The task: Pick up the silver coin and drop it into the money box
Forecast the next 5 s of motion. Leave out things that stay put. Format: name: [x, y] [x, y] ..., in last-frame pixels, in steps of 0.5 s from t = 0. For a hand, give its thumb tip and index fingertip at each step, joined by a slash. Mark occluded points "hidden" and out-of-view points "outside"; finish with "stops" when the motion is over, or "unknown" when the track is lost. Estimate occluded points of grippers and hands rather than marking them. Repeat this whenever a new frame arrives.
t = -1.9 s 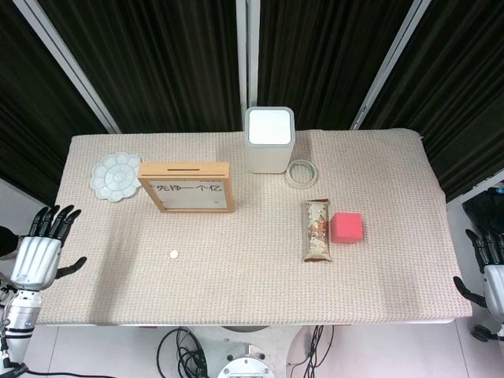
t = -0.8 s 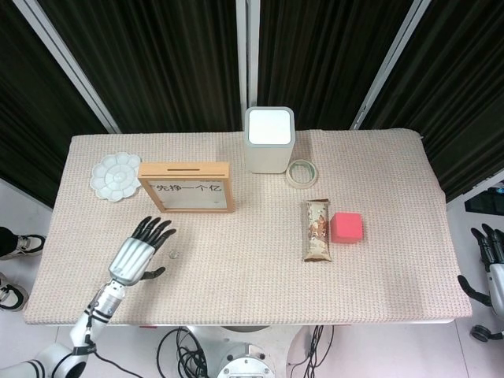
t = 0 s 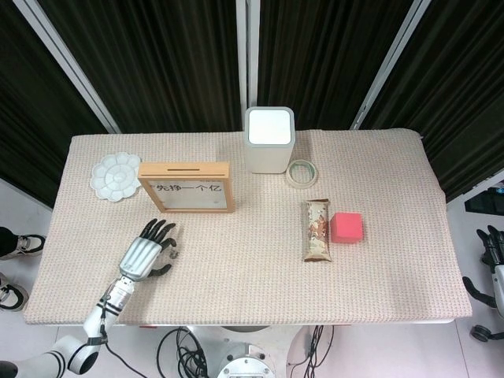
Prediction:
silver coin: [174, 254] [174, 254] [174, 254] [174, 254] [174, 254] [174, 253] [173, 252] [173, 252] [174, 252] [175, 252] [152, 252]
left robot hand: [170, 265]/[175, 245] [169, 263]/[173, 250] [170, 261]/[174, 254] [171, 260]/[176, 253] [173, 258]/[177, 253] [175, 257]/[176, 251] [174, 255]/[174, 247] [173, 254]/[172, 247] [173, 254]/[172, 250] [172, 254]/[172, 251] [150, 255]/[147, 253]

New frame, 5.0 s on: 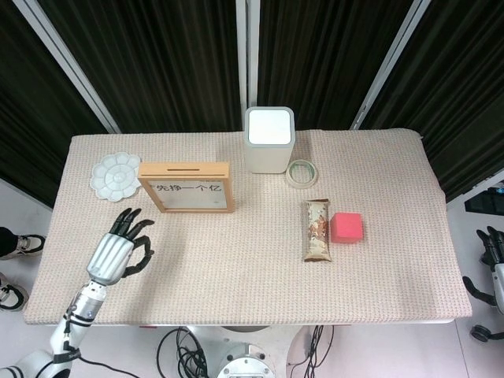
silver coin: [152, 252] [150, 211] [186, 176] [192, 164] [185, 169] [181, 172] [181, 172] [181, 172] [187, 203] stops
left robot hand: [150, 255]/[147, 253] [149, 213]/[144, 212] [183, 179]/[180, 175] [190, 166]/[188, 163] [184, 170]/[182, 166] [180, 172]/[178, 168] [181, 172]/[179, 169] [182, 173]/[179, 169] [180, 171]/[184, 161] [165, 168]/[172, 138] [119, 218]/[115, 173]
right robot hand: [465, 277]/[478, 231] [465, 276]/[480, 228] [461, 278]/[476, 231] [467, 279]/[484, 232] [467, 277]/[484, 230] [468, 276]/[484, 229] [470, 276]/[487, 229] stops

